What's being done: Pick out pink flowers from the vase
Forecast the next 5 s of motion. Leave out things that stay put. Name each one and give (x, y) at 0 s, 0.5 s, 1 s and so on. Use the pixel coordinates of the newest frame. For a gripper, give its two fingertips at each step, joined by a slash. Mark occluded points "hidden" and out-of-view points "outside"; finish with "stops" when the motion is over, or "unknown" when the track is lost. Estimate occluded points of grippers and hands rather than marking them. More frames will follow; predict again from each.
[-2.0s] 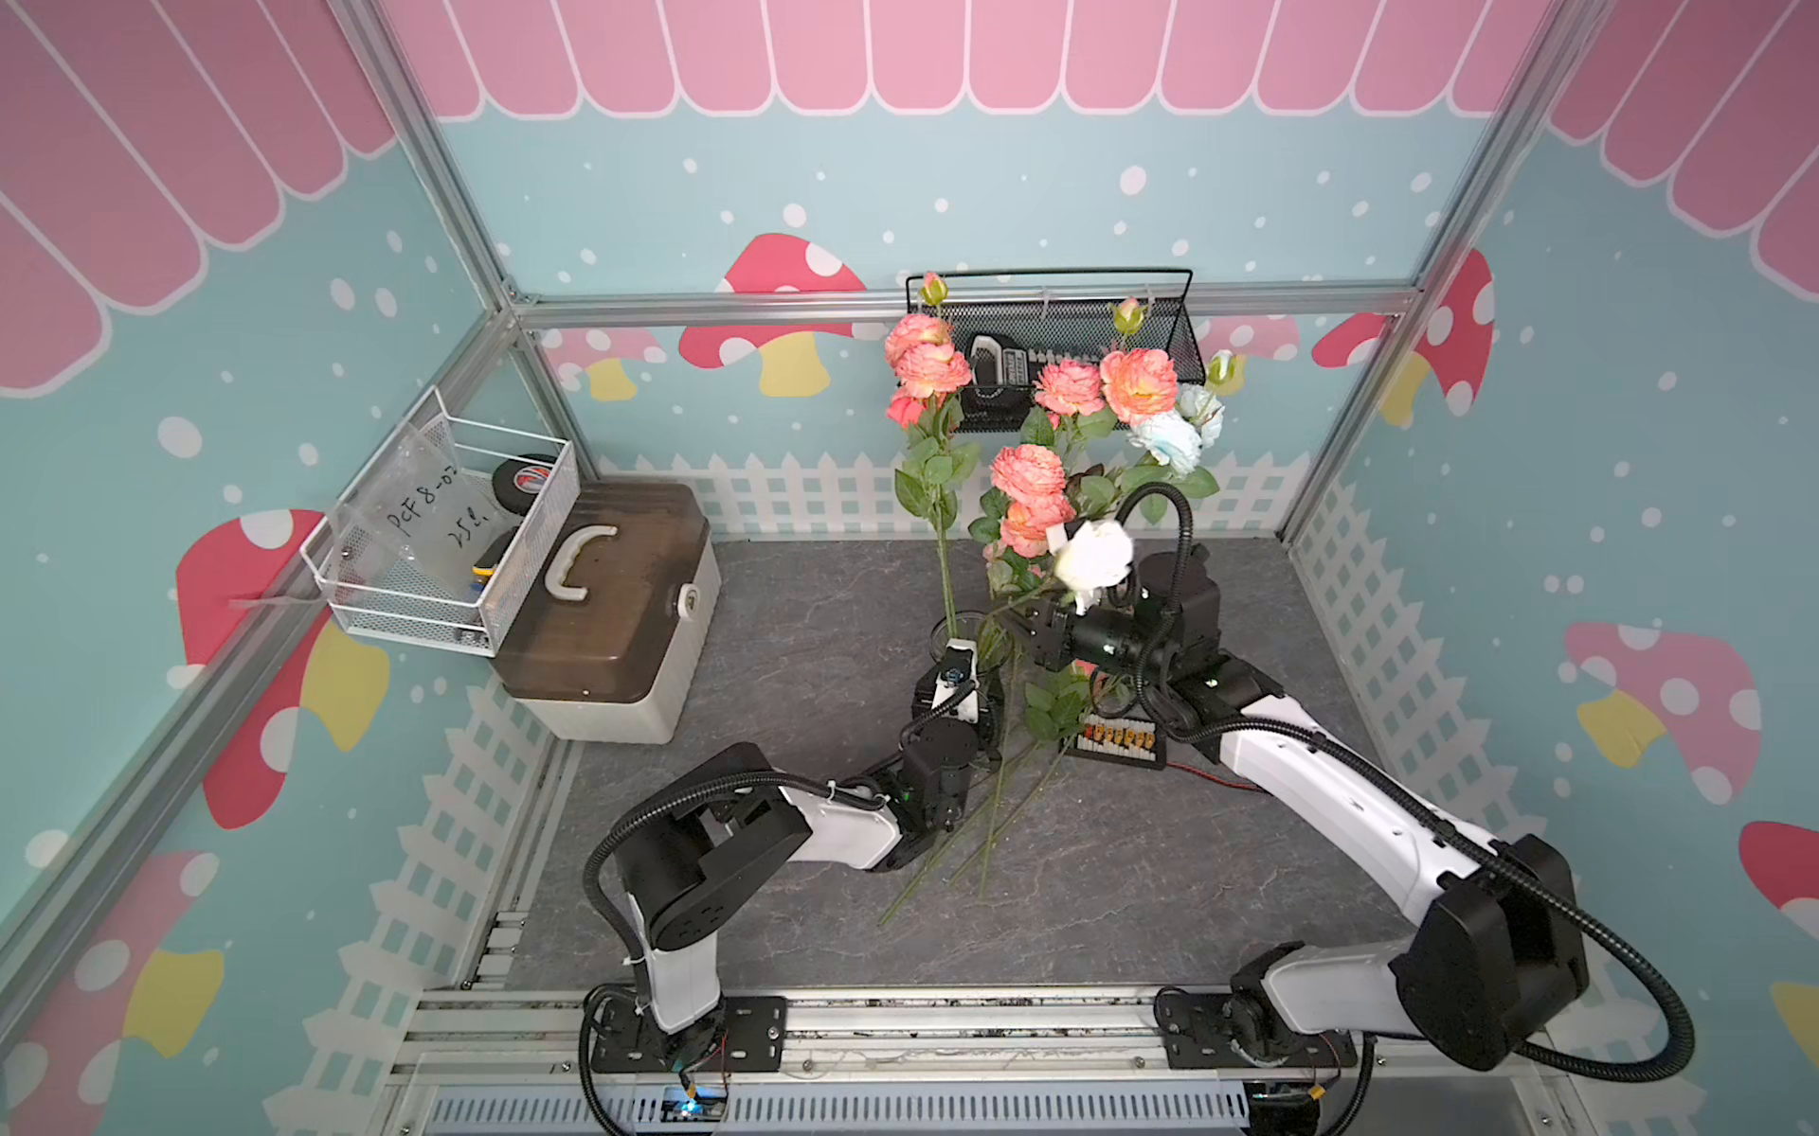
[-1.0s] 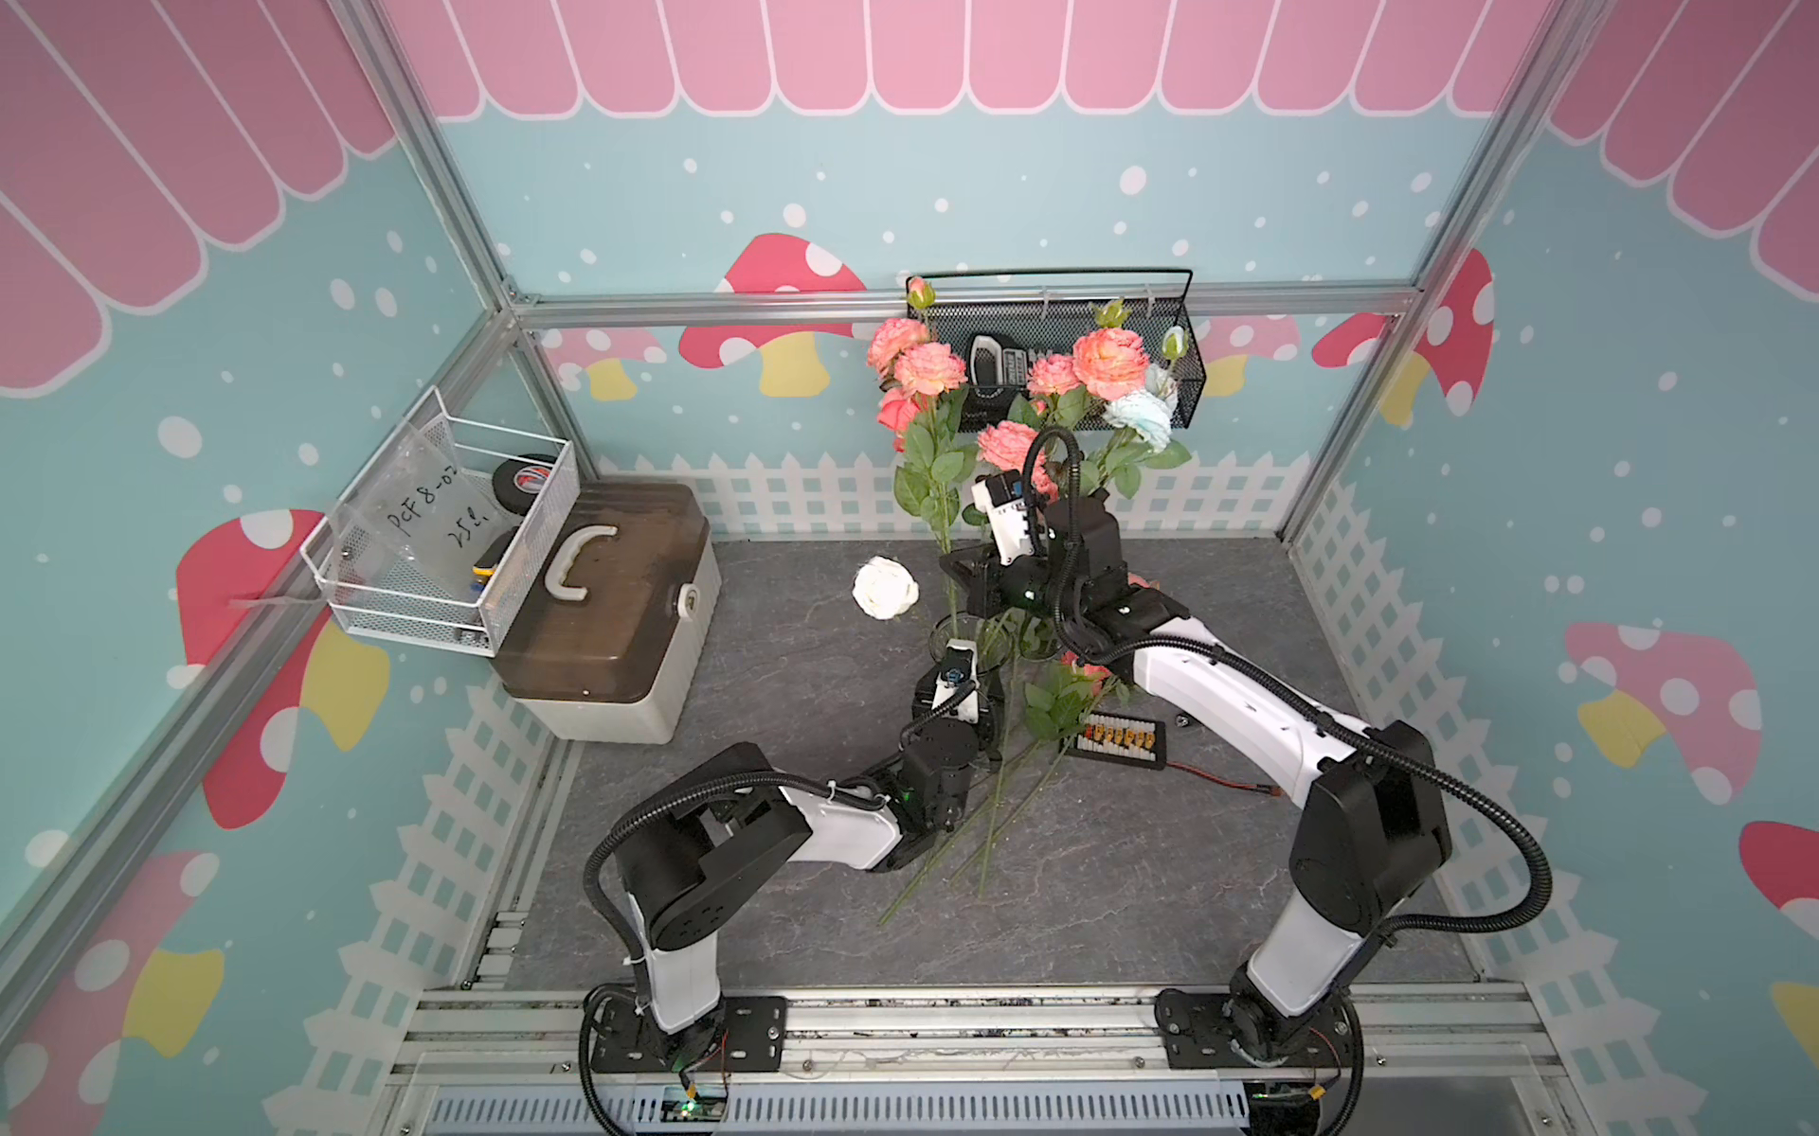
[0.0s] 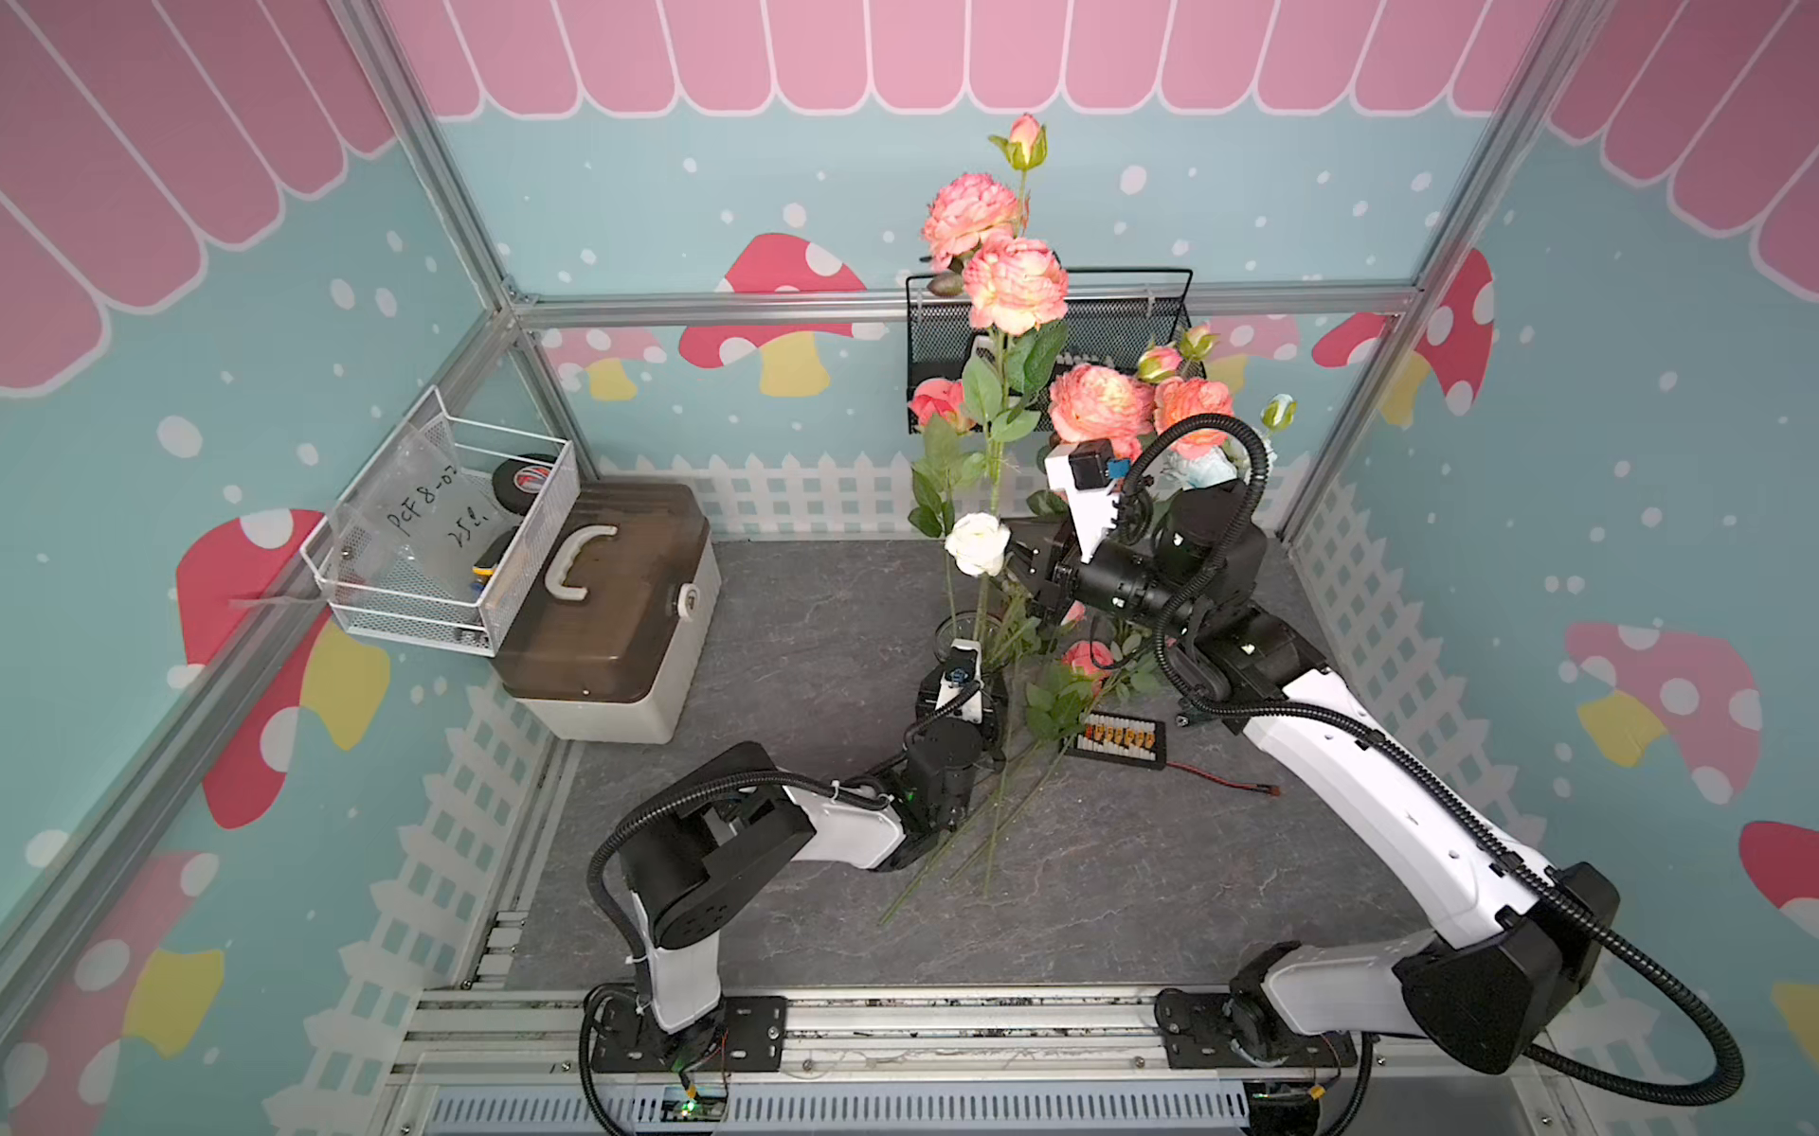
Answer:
short pink peony stem: (1057, 506) (1049, 507) (1068, 495) (1054, 500) (1021, 514) (994, 525) (991, 525) (979, 522) (972, 517) (1012, 506) (1216, 493)
coral pink peony stem: (1131, 480) (1081, 457) (1059, 447) (1046, 444) (1024, 439) (1005, 434) stops
tall pink peony stem: (995, 361) (977, 390) (986, 351) (970, 365) (937, 416) (908, 457) stops
white rose: (975, 588) (958, 600) (979, 614) (984, 615) (974, 612) (967, 611) (967, 611) (941, 614) (896, 592) (864, 564) (867, 562)
light blue flower stem: (1157, 520) (1165, 523) (1161, 515) (1131, 495) (1100, 474) (1080, 461) (1108, 477) (1095, 468) stops
robot's right gripper: (980, 533)/(981, 531) (946, 568)/(947, 567) (967, 523)/(968, 522) (960, 519)/(961, 518) (935, 565)/(945, 558) (967, 559)/(976, 554) (976, 580)/(989, 576) (965, 580)/(974, 577) (950, 580)/(963, 576) (958, 564)/(960, 564) (1177, 484)/(1180, 484)

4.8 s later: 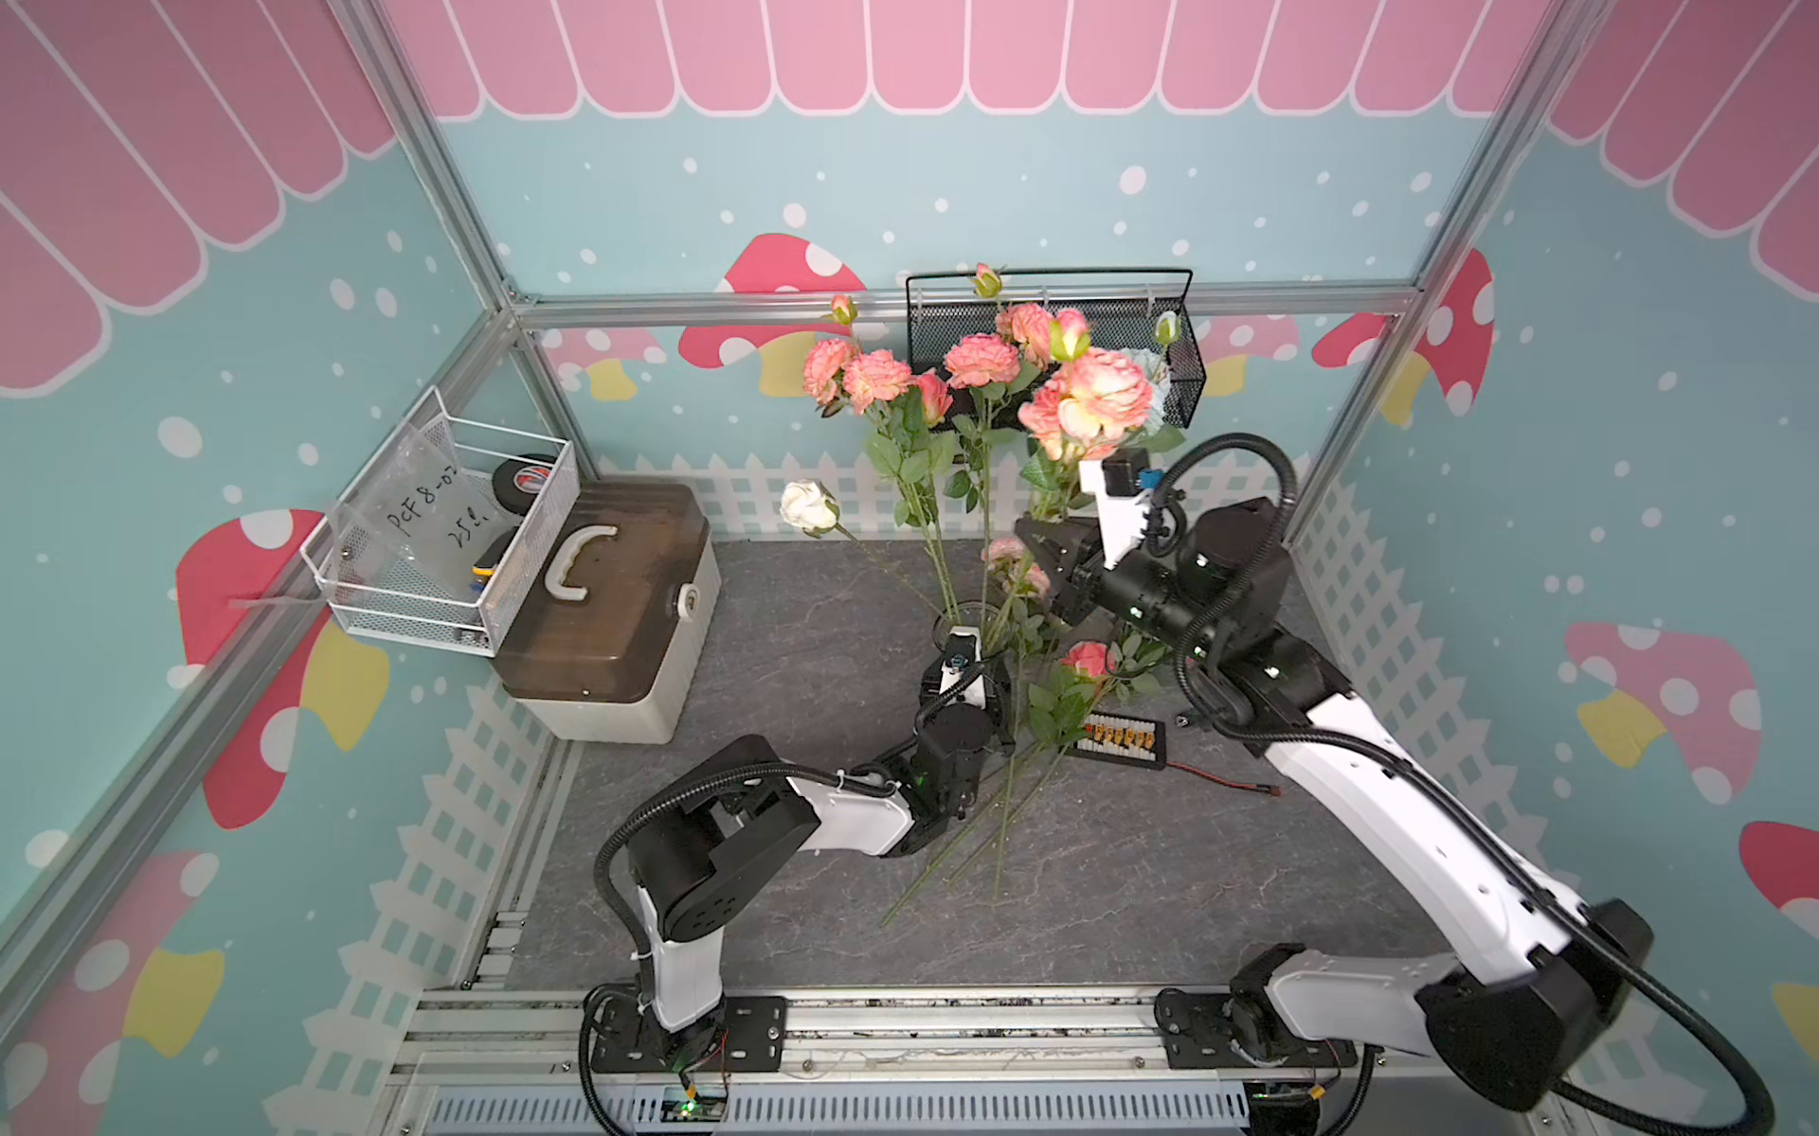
short pink peony stem: (1057, 497) (1398, 488) (1121, 656) (1076, 689) stops
coral pink peony stem: (992, 429) (992, 429) (992, 429) (992, 429) (992, 429) (988, 429) (994, 424) (1141, 352) (1417, 389) (1141, 578) (1069, 670)
white rose: (867, 562) (867, 562) (867, 562) (867, 562) (867, 562) (871, 562) (875, 555) (867, 602) (872, 557) stops
robot's right gripper: (1019, 523)/(1020, 523) (1311, 519)/(1313, 520) (1094, 636)/(1106, 646) (1064, 601)/(1075, 608) (994, 542)/(1010, 542) (966, 534)/(974, 535) (968, 545)/(969, 545) (1051, 486)/(1053, 486) (1299, 484)/(1301, 485) (1104, 614)/(1107, 617) (1061, 604)/(1072, 611)

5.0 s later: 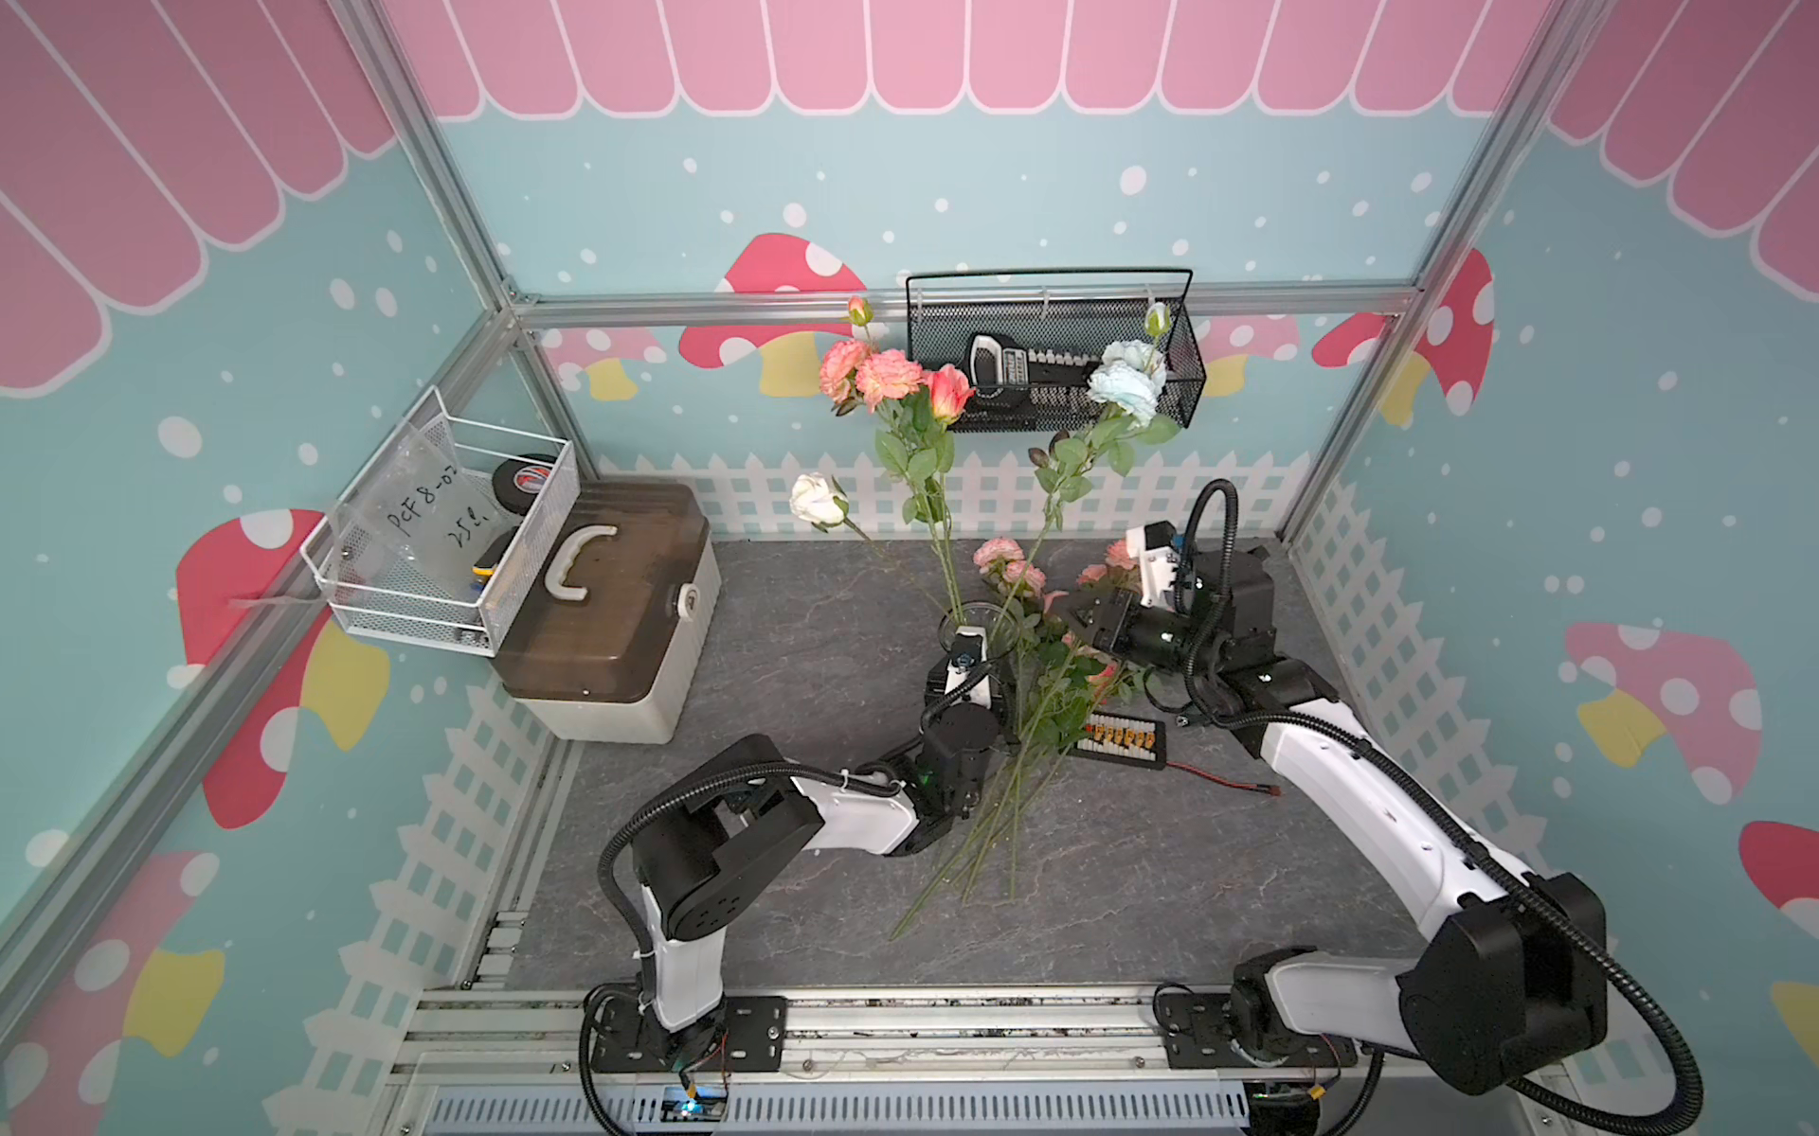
tall pink peony stem: (907, 457) (912, 457) (903, 462) (901, 463) (904, 462) (912, 461) (927, 437) (1245, 242) (1261, 467) (1095, 641) (1074, 682)
pink rose: (935, 494) (941, 494) (934, 497) (932, 497) (934, 498) (940, 501) (955, 506) (901, 511) stops
white rose: (873, 559) (875, 562) (882, 558) (884, 584) (875, 582) (880, 582) (910, 588) (1072, 554) (1069, 549) (1057, 525) (1057, 525)
robot's right gripper: (1054, 602)/(1064, 608) (965, 539)/(976, 540) (949, 533)/(958, 534) (950, 544)/(957, 545) (947, 549)/(955, 548) (926, 556)/(935, 555) (929, 543)/(930, 543) (1148, 426)/(1150, 425) (1242, 544)/(1244, 544) (1065, 650)/(1082, 659) (1020, 602)/(1030, 601)

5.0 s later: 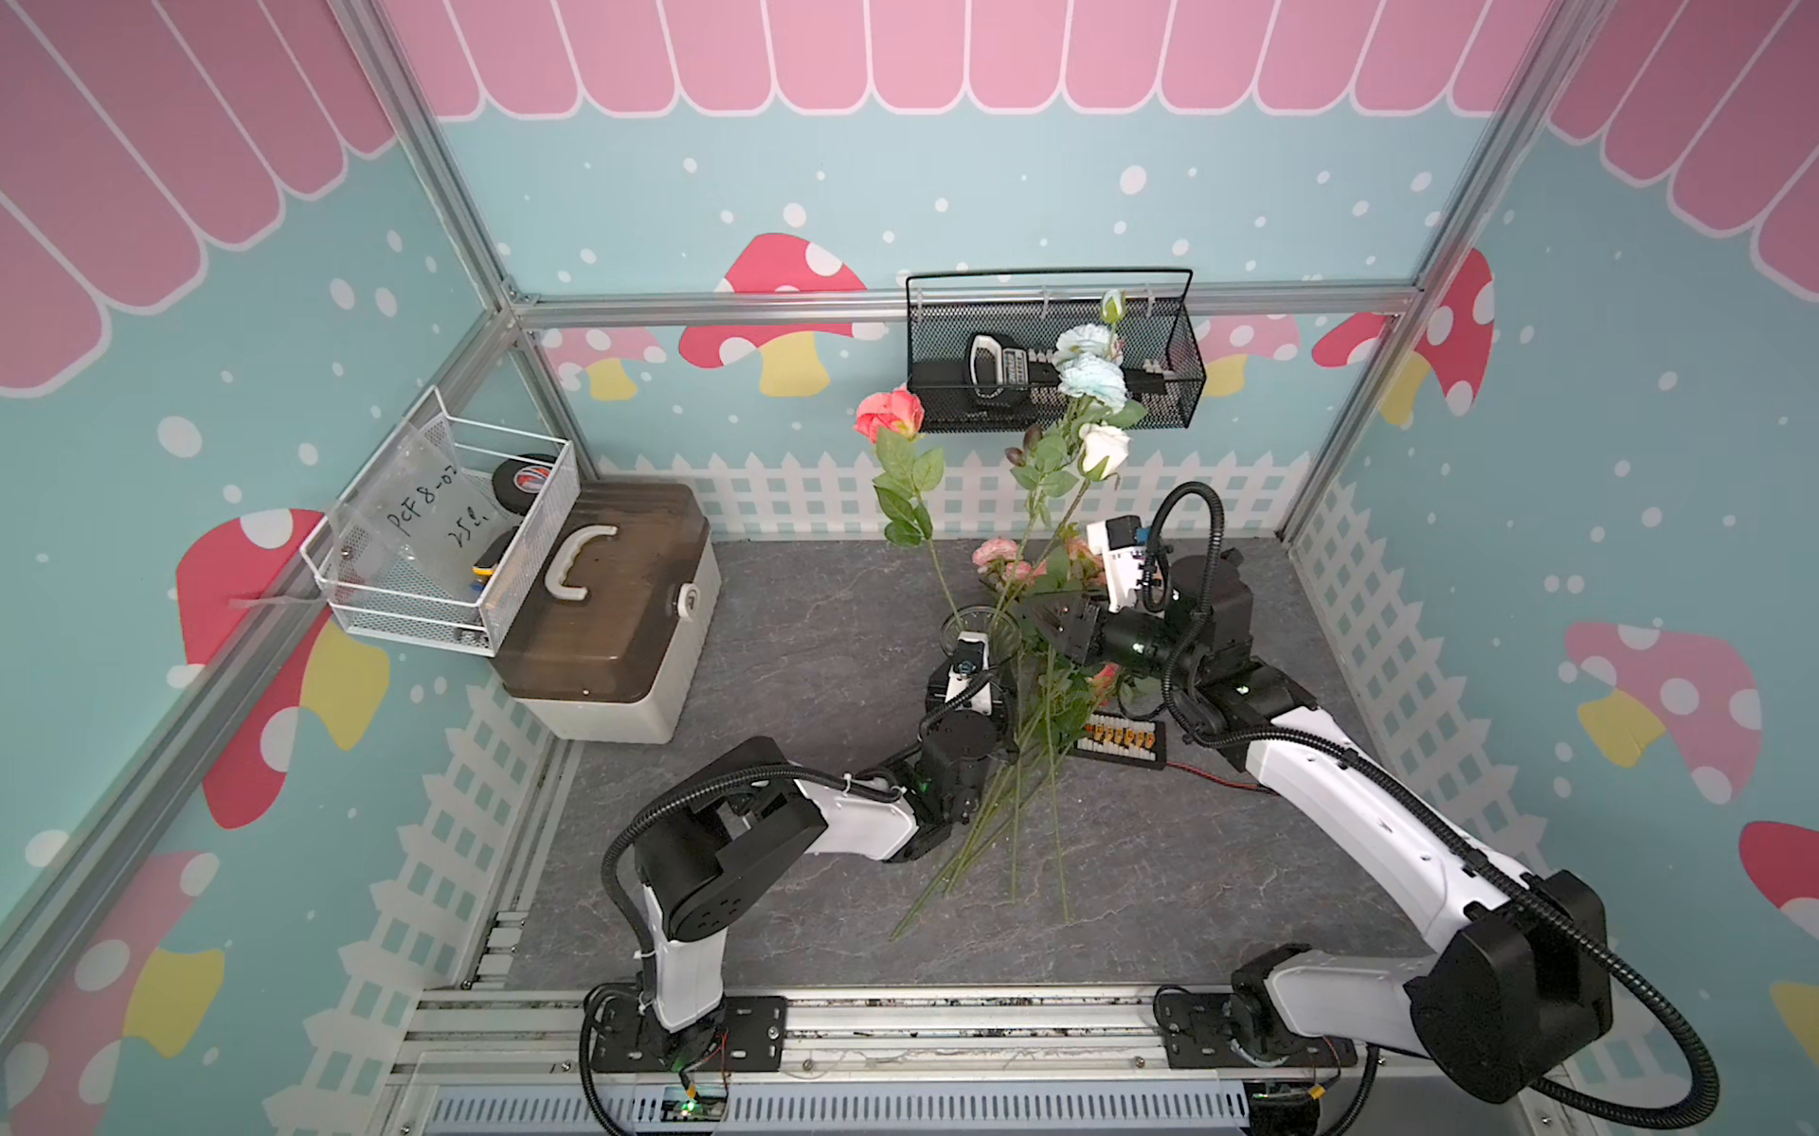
pink rose: (909, 503) (909, 503) (919, 491) (1032, 378) (1298, 412) (1174, 576) (1075, 667) stops
robot's left gripper: (961, 653)/(1005, 658) (961, 653)/(1005, 659) (959, 654)/(1003, 659) (959, 654)/(1003, 659) (959, 654)/(1003, 659) (959, 654)/(1003, 659) (965, 653)/(1009, 661) (955, 657)/(1026, 677) (930, 681)/(1005, 707) (699, 669)/(780, 647) (662, 720)/(735, 696)
robot's right gripper: (1020, 602)/(1030, 601) (945, 554)/(962, 549) (921, 580)/(923, 579) (974, 496)/(976, 494) (1273, 454)/(1276, 454) (1125, 635)/(1127, 635) (1078, 628)/(1099, 638) (1084, 618)/(1107, 628) (1191, 615)/(1229, 629) (1200, 720)/(1274, 734) (1187, 697)/(1260, 704)

